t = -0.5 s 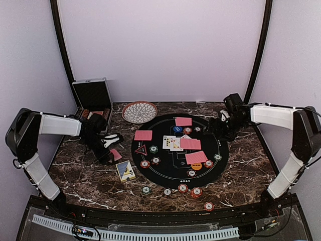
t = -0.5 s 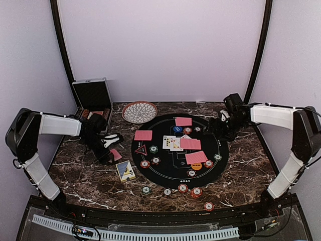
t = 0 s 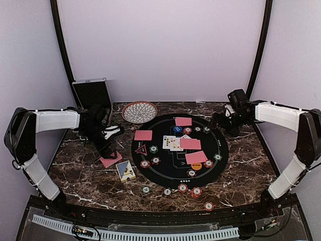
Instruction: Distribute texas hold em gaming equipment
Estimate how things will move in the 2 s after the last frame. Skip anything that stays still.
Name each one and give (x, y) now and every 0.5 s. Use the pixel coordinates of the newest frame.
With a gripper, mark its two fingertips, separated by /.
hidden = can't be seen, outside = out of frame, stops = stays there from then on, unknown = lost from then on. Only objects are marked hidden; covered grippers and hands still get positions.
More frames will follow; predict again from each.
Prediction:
robot's left gripper: (107, 145)/(116, 157) (87, 118)/(101, 126) (81, 129)/(96, 133) (81, 131)/(95, 135) (79, 127)/(94, 131)
robot's right gripper: (208, 126)/(224, 133) (242, 119)/(259, 124) (256, 124)/(272, 131) (256, 125)/(272, 132) (245, 125)/(261, 128)

